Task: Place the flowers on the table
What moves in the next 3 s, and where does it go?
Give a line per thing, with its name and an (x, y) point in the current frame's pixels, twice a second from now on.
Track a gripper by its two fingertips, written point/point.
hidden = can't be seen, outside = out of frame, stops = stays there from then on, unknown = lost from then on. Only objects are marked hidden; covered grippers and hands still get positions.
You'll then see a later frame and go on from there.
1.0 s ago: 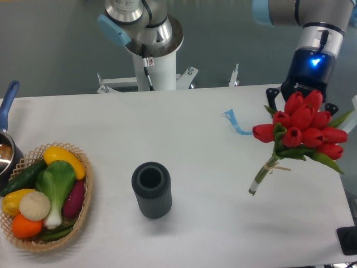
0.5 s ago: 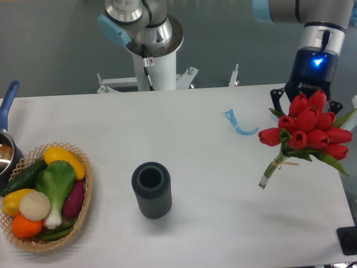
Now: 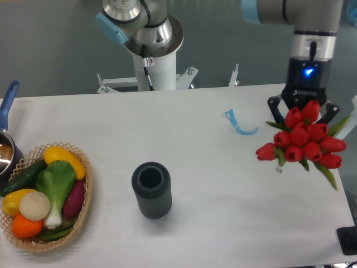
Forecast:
bouquet of red tulips: (302, 142) (275, 168) (256, 192) (245, 205) (240, 214) (239, 217) (239, 217)
gripper: (303, 145)/(289, 143) (286, 159)/(273, 156) (269, 180)/(259, 175) (255, 196)/(247, 191) (249, 209)/(239, 201) (274, 198)/(245, 181) (316, 151)/(281, 135)

